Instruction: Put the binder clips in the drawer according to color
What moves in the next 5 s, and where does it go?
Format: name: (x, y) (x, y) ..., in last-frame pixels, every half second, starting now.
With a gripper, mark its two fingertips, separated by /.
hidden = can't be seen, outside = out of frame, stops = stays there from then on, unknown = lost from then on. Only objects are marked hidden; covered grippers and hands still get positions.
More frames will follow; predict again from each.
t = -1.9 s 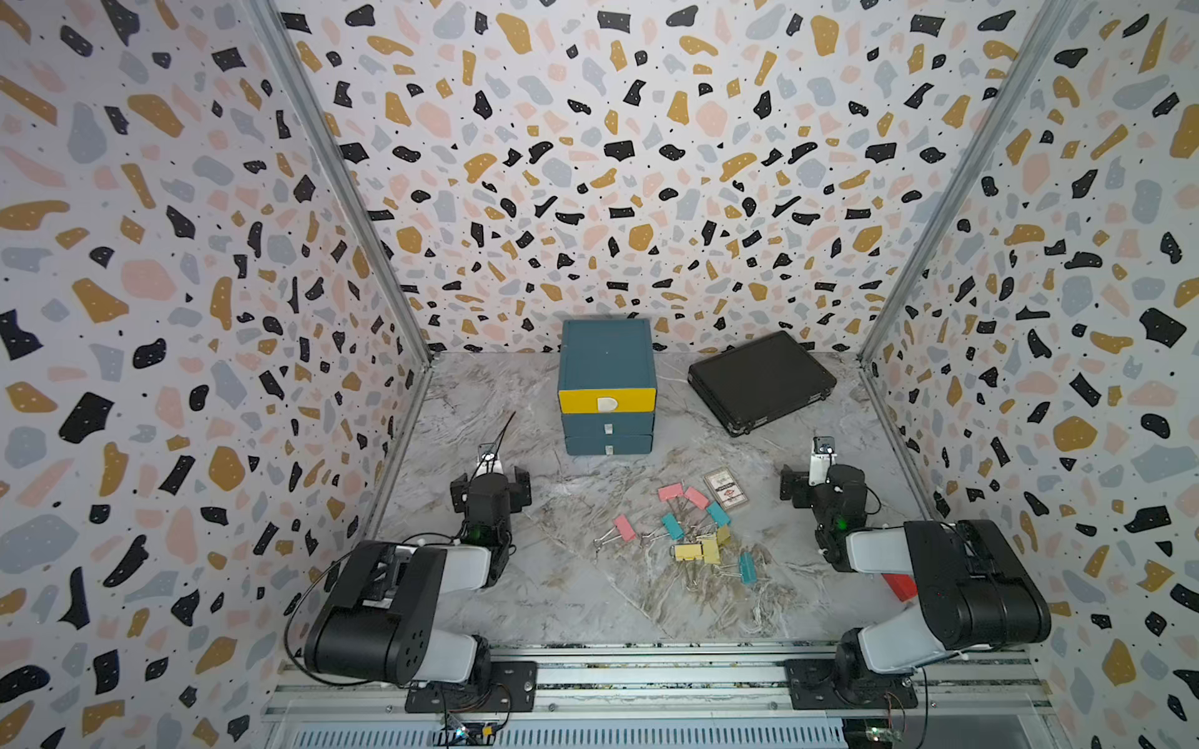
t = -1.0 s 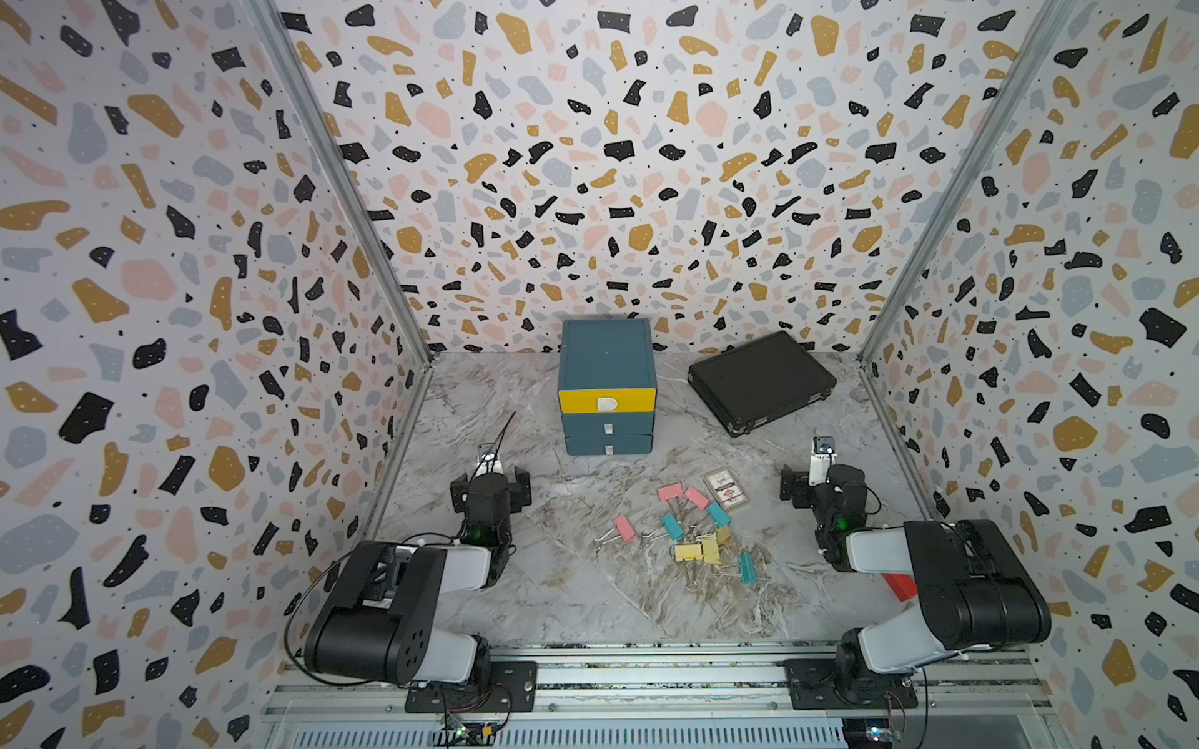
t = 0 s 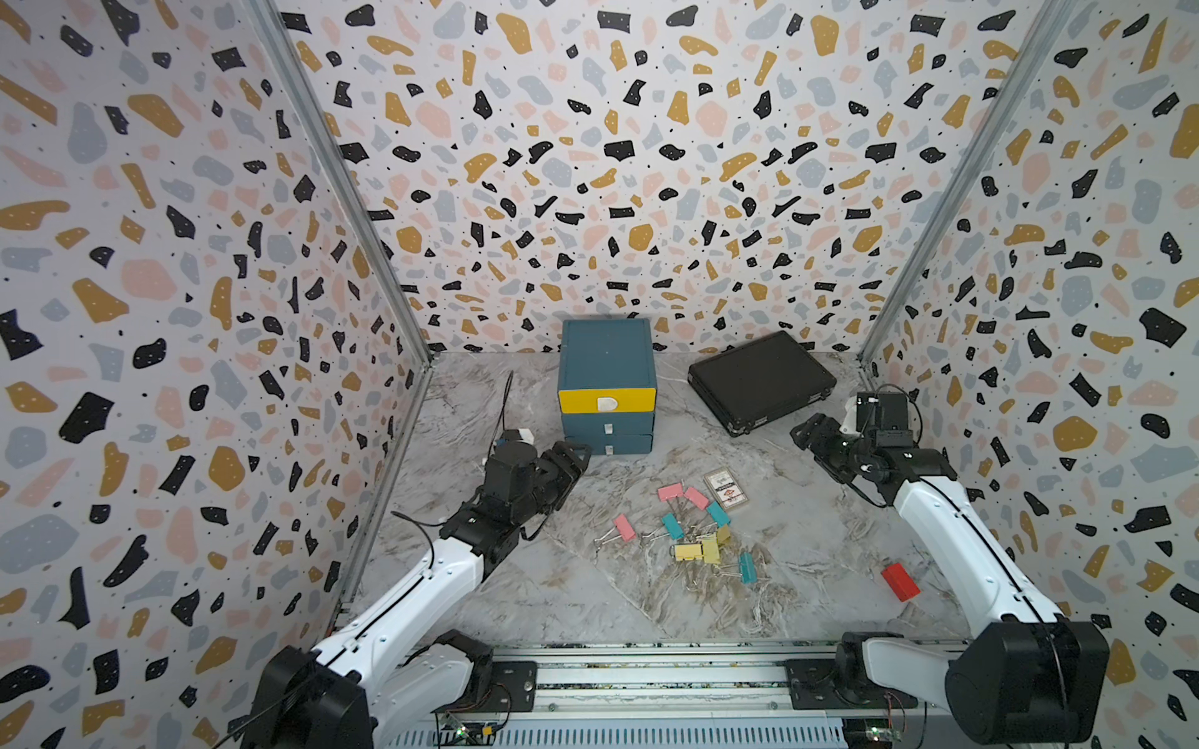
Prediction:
robot's left gripper: (573, 471)/(589, 447) (603, 426)/(608, 400) (601, 414)/(603, 391) (603, 417)/(606, 394) (603, 408)/(605, 389) (601, 407)/(603, 387) (598, 404)/(599, 389) (598, 405)/(599, 393) (596, 417)/(597, 407) (602, 421)/(604, 400) (605, 408)/(606, 388)
robot's right gripper: (793, 431)/(816, 453) (783, 441)/(803, 458) (781, 443)/(800, 460) (781, 444)/(799, 461) (780, 445)/(798, 461) (781, 446)/(799, 462) stops

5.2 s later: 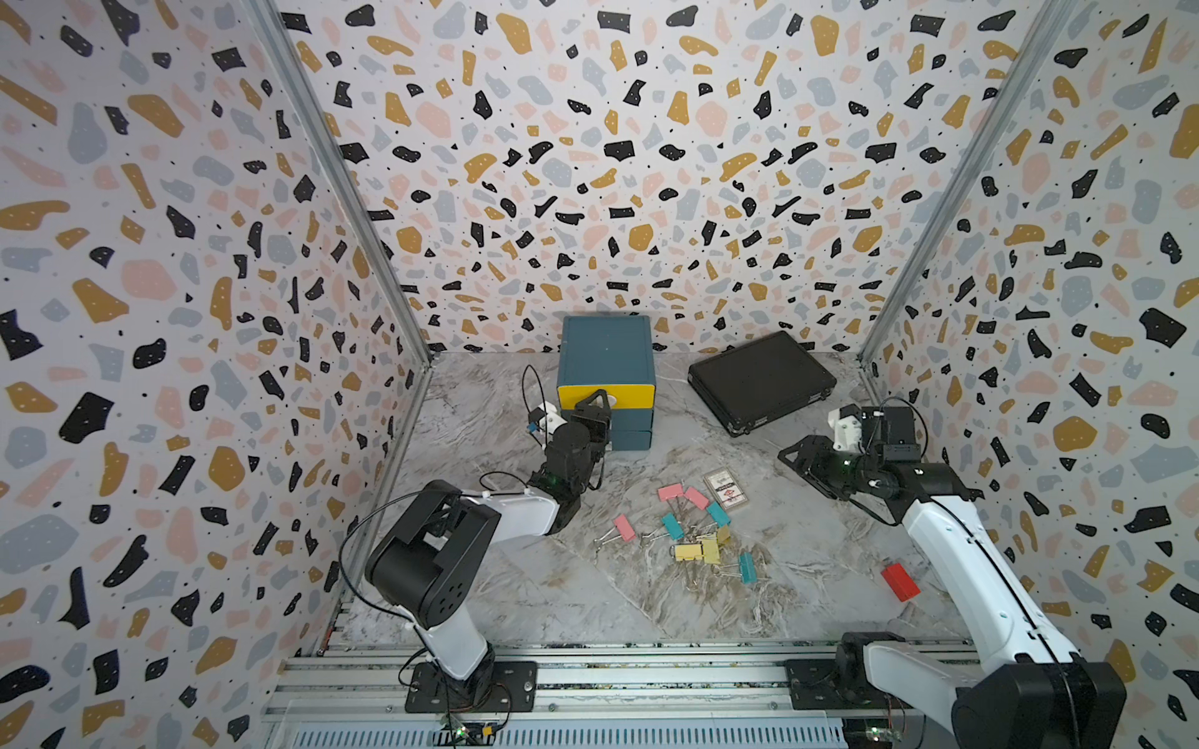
yellow drawer: (607, 373) (607, 373) (607, 373) (605, 383) (603, 402) (603, 418) stops
teal binder clip: (747, 569) (747, 569) (747, 569) (747, 569) (747, 569) (747, 569) (747, 569) (747, 569) (747, 569) (748, 568) (729, 478)
robot's left gripper: (602, 406)/(603, 390) (602, 403)/(602, 391) (601, 403)/(601, 391) (600, 417)/(600, 406) (598, 438)/(599, 426) (596, 455)/(597, 443) (595, 465)/(597, 453) (596, 478)/(601, 454) (591, 488)/(606, 456) (558, 509)/(586, 482) (503, 540)/(549, 524)
robot's right gripper: (778, 455)/(795, 469) (778, 455)/(795, 469) (778, 455)/(795, 469) (777, 459)/(794, 473) (771, 468)/(788, 480) (764, 482)/(783, 493) (761, 509)/(781, 517) (755, 548)/(779, 554) (739, 573)/(765, 578) (747, 573)/(754, 574) (755, 499)/(763, 500)

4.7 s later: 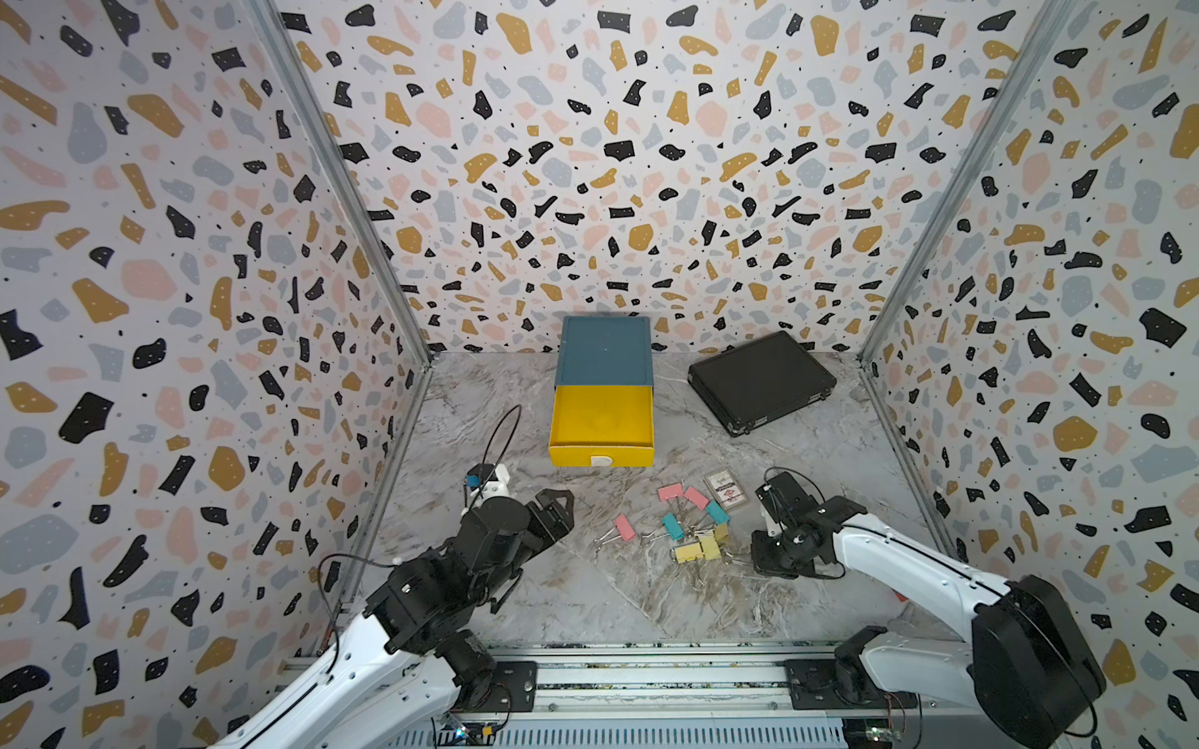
teal binder clip: (751, 560) (717, 436) (651, 423) (628, 434) stops
teal binder clip: (716, 515) (716, 515) (716, 515) (716, 515) (716, 515) (716, 515) (716, 515) (716, 515) (716, 516) (718, 491) (686, 439)
robot's left gripper: (536, 519)/(572, 495) (495, 546)/(542, 530) (490, 551)/(537, 535) (494, 553)/(539, 536) (492, 552)/(536, 535) (491, 555)/(533, 538) (492, 556)/(534, 539) (495, 555)/(535, 538) (496, 555)/(536, 538) (501, 556)/(540, 539) (523, 557)/(559, 542)
robot's right gripper: (756, 567)/(764, 568) (722, 449)/(730, 449) (638, 416)/(646, 416) (631, 411)/(658, 409) (734, 485)/(768, 488) (723, 508)/(758, 524) (714, 486)/(744, 511) (712, 499)/(739, 524) (712, 504)/(733, 526) (725, 495)/(742, 513) (674, 392)/(698, 402)

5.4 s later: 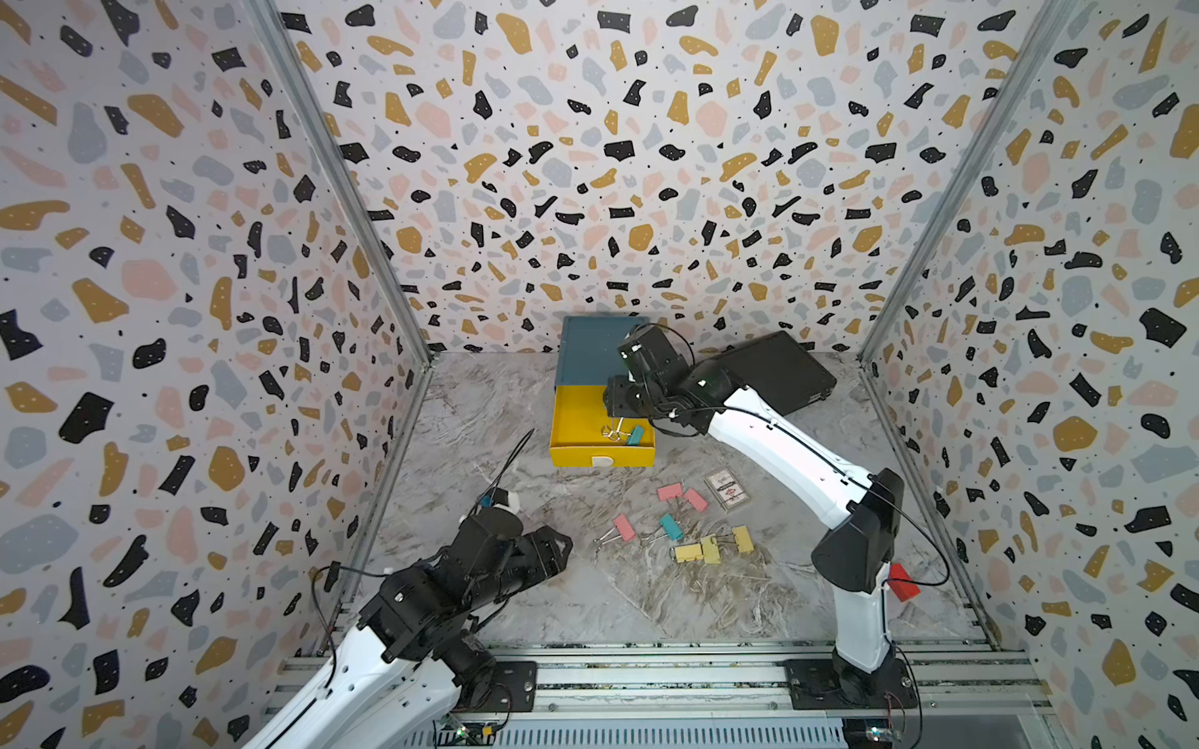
teal binder clip: (671, 528) (671, 528) (671, 528) (671, 528) (671, 528) (669, 527) (671, 527) (680, 525) (682, 488) (645, 412) (621, 429)
robot's left gripper: (539, 559)/(571, 542) (545, 558)/(577, 541) (537, 557)/(570, 541) (533, 559)/(566, 543) (533, 560)/(566, 543) (532, 560)/(565, 543) (532, 559)/(565, 543) (532, 559)/(565, 543) (533, 559)/(565, 542) (540, 551)/(571, 534) (573, 523)/(598, 505)
robot's right gripper: (607, 396)/(631, 397) (608, 401)/(645, 400) (683, 483)/(712, 479) (672, 536)/(693, 527) (671, 547)/(691, 533) (666, 537)/(683, 526) (666, 530)/(676, 524) (684, 538)/(695, 533) (693, 511)/(704, 507) (638, 420)/(649, 417) (613, 425)/(633, 421)

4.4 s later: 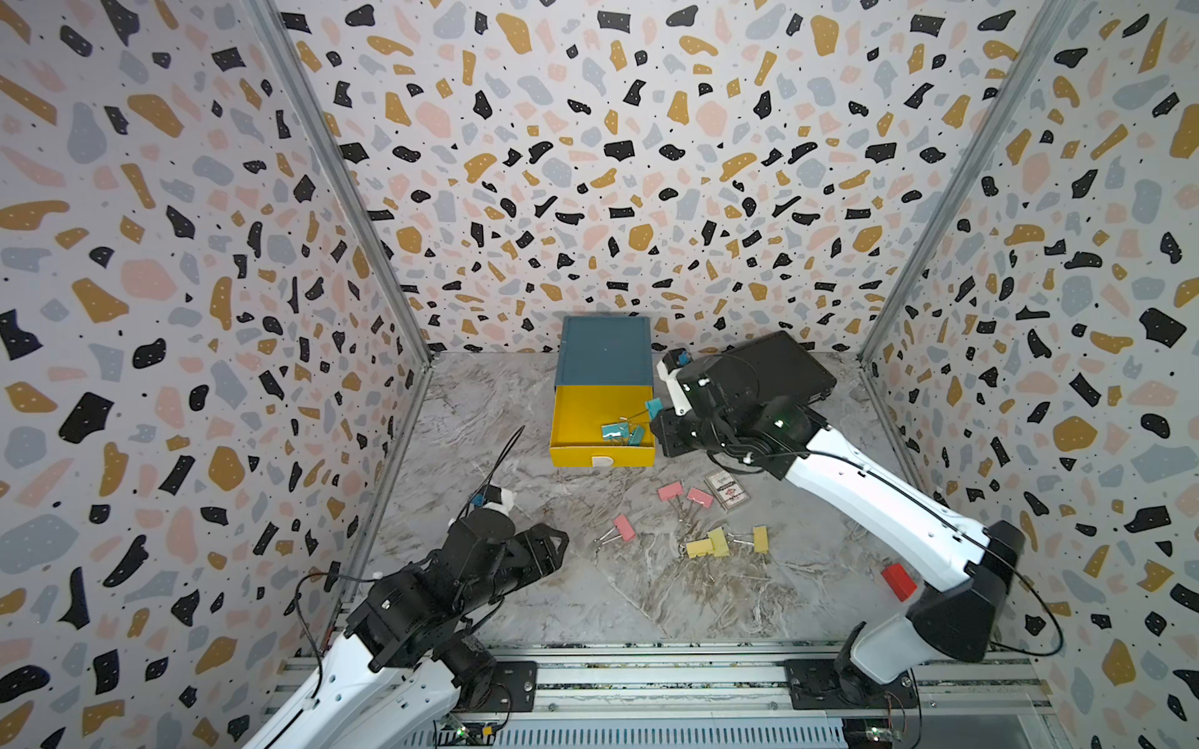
yellow drawer: (601, 425) (601, 425) (601, 425) (601, 425) (601, 425) (605, 409) (608, 392) (609, 382) (609, 380) stops
teal binder clip: (628, 434) (628, 434) (628, 434) (628, 434) (628, 434) (631, 416) (634, 399) (635, 389) (635, 388) hidden hidden
teal binder clip: (616, 431) (616, 431) (617, 430) (618, 429) (618, 429) (621, 412) (623, 396) (624, 386) (624, 384) hidden hidden
teal binder clip: (650, 408) (626, 426) (610, 437) (609, 438) (609, 438) hidden hidden hidden hidden hidden hidden
robot's left gripper: (536, 554)/(568, 538) (566, 530)/(592, 511) (587, 501)/(607, 481) (597, 476)/(616, 462) (596, 452)/(612, 445) (601, 443)/(615, 437) (606, 416)/(615, 412) (604, 386)/(615, 383) (584, 381)/(609, 372) (605, 420)/(615, 414) (605, 402)/(614, 395)
robot's right gripper: (651, 426)/(663, 423) (616, 424)/(630, 421) (617, 414)/(642, 411) (673, 442)/(693, 440) (684, 457)/(703, 455) (686, 463)/(705, 461) (689, 469)/(709, 466) (690, 471)/(709, 468) stops

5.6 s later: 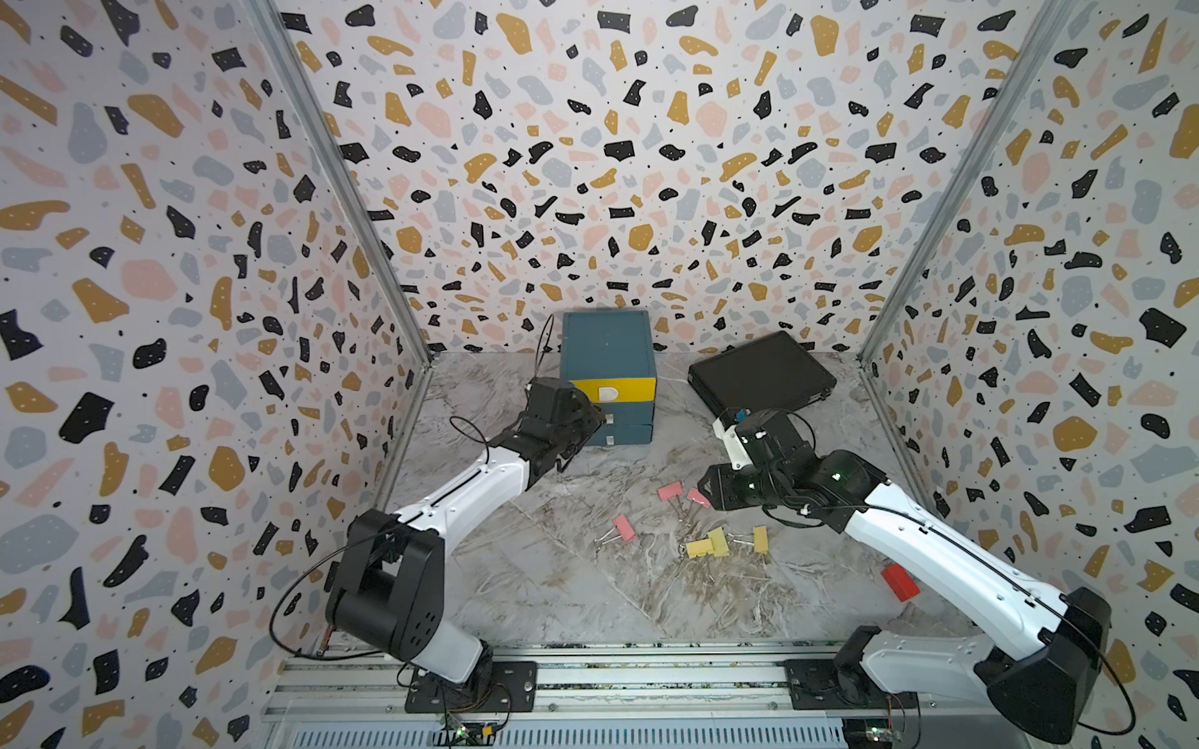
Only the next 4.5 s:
teal drawer: (609, 395) (610, 394) (611, 393) (604, 401) (599, 417) (595, 433) stops
robot's left gripper: (589, 426)/(605, 409) (606, 425)/(613, 407) (611, 416)/(612, 411) (604, 426)/(604, 425) (591, 455)/(591, 454) (589, 473)/(589, 472) (583, 493)/(592, 471) (556, 514)/(577, 491) (517, 547)/(548, 531) (504, 561)/(537, 548)
robot's right gripper: (699, 486)/(717, 484) (701, 488)/(719, 486) (702, 486)/(721, 484) (708, 494)/(726, 492) (730, 518)/(752, 516) (736, 526)/(759, 524) (757, 526)/(787, 528) (764, 529)/(799, 559) (765, 519)/(787, 565) (755, 512)/(768, 557)

